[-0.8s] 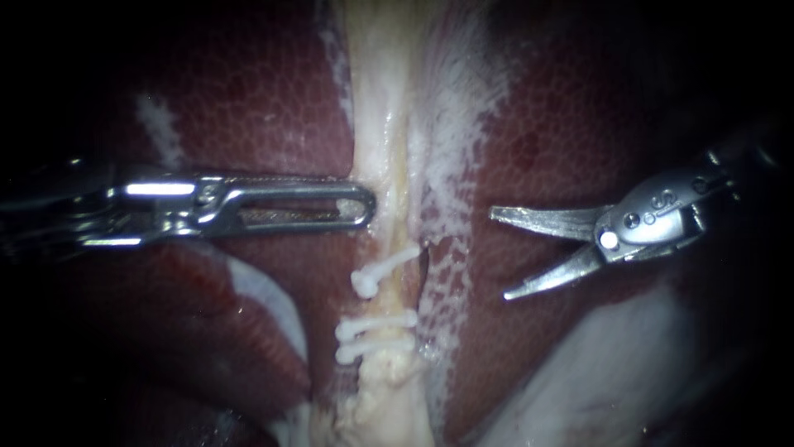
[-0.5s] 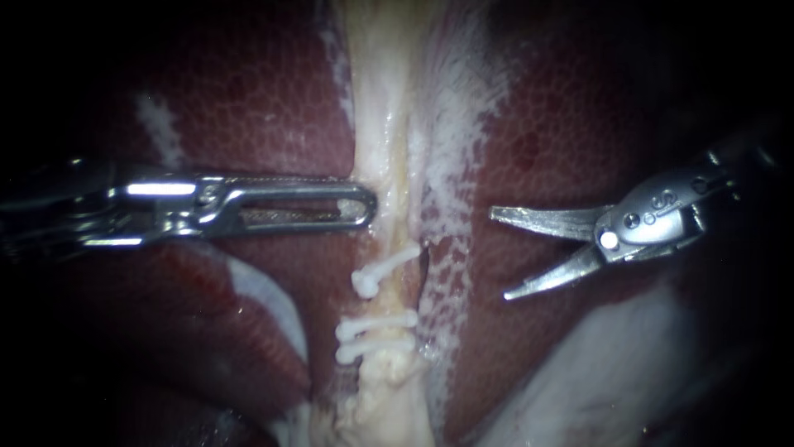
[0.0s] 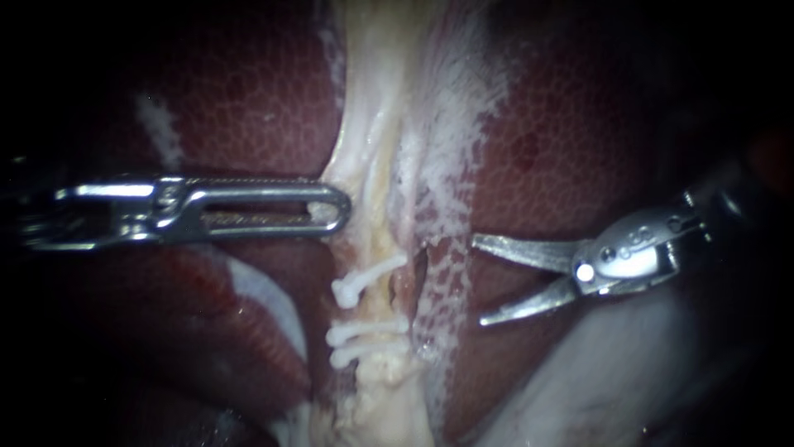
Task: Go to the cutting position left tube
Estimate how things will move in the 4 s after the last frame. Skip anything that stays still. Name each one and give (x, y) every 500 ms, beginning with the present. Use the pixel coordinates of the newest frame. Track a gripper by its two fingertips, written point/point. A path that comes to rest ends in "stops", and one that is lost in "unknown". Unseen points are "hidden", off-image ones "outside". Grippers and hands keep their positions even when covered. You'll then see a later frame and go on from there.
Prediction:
pale tissue tube with white clips: (371, 283) (362, 286) (353, 288) (344, 291) stops
left gripper: (350, 206)/(347, 214) (335, 210)/(333, 218) (321, 214)/(318, 222) (306, 217)/(304, 226) stops
right gripper: (473, 241)/(481, 323) (430, 257)/(435, 336) (388, 274)/(390, 348) (346, 291)/(344, 361) (334, 298)/(329, 369) (324, 299)/(318, 367) (318, 296)/(311, 358) (320, 295)/(313, 355) (319, 306)/(312, 349)

